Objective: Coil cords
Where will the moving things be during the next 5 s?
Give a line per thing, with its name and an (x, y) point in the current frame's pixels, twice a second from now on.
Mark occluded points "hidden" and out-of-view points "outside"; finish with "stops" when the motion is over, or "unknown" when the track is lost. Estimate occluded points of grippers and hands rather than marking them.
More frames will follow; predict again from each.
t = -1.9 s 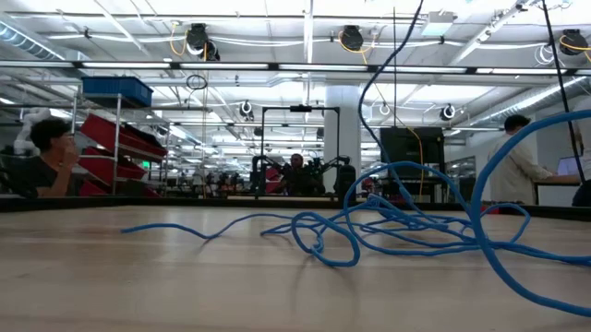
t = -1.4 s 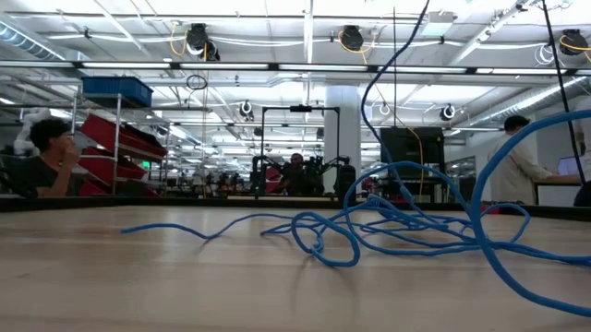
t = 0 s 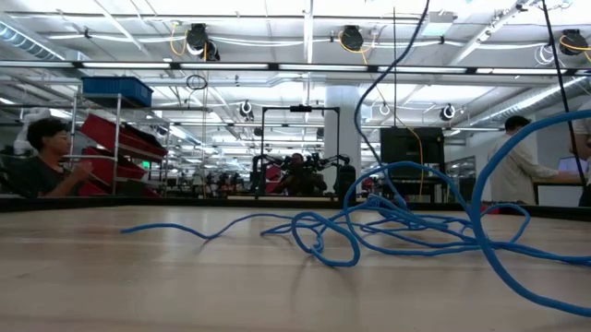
blue cord: (426, 219) (426, 219) (425, 219) (428, 219) (430, 219) (427, 218) (419, 218) (410, 217) stops

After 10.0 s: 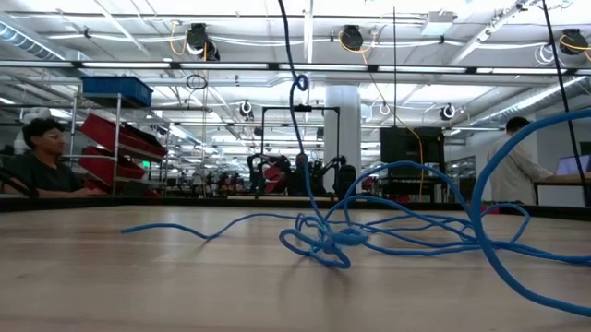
blue cord: (411, 217) (419, 218) (422, 219) (423, 219) (422, 219) (422, 219) (422, 219) (425, 216) (428, 218) (440, 207) (439, 202)

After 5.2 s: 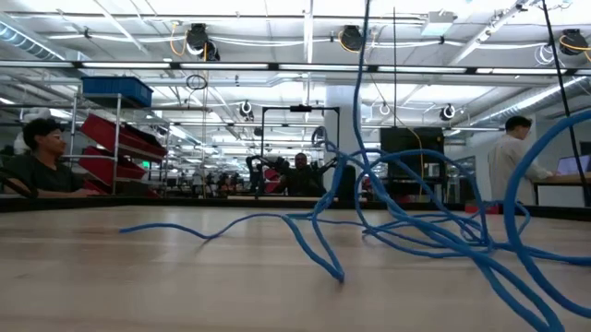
blue cord: (438, 216) (436, 216) (431, 220) (426, 223) (426, 222) (428, 223) (428, 222) (429, 223) stops

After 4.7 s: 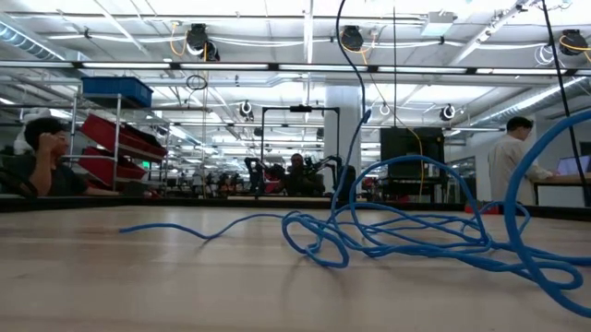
blue cord: (432, 224) (433, 223) (434, 216) (430, 205) (425, 192) (421, 197) (419, 216) (426, 218) stops

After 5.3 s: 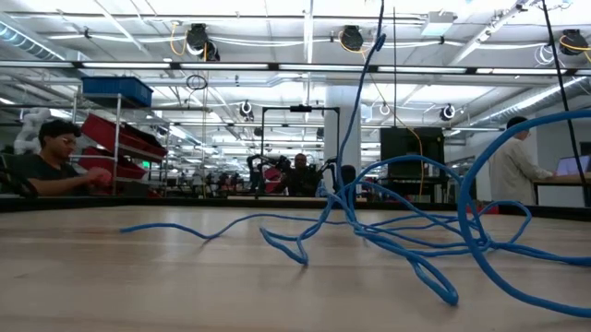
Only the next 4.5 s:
blue cord: (426, 217) (426, 217) (426, 215) (427, 212) (428, 211) (428, 211) (429, 211) (430, 209) (435, 203) (439, 207)

